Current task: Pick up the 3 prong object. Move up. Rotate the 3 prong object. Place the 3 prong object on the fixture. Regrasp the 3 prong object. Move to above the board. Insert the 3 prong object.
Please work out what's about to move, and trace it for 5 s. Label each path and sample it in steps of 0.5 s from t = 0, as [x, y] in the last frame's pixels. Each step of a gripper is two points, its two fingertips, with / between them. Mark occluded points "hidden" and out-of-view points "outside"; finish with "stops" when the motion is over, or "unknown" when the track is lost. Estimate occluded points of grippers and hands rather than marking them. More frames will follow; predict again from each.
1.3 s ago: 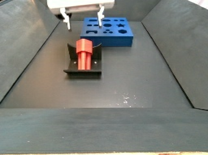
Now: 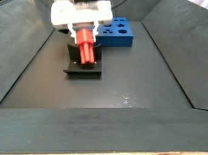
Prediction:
red three-prong peg: [85, 46] [86, 25] [88, 8] [88, 1] hidden hidden hidden hidden hidden hidden [111, 5]
gripper: [81, 43]/[92, 42] [81, 23]/[93, 22] [82, 1]/[95, 1] outside outside outside outside outside outside outside outside

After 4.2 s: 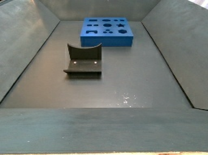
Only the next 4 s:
red three-prong peg: hidden hidden [111, 5] [110, 10] [108, 15] [109, 18] [109, 19] [108, 19] [107, 19]
gripper: outside outside outside [105, 4]/[112, 6] [106, 12]/[111, 14] [107, 15]/[113, 17] [107, 14]/[112, 16] [107, 14]/[112, 17] [106, 15]/[110, 18]

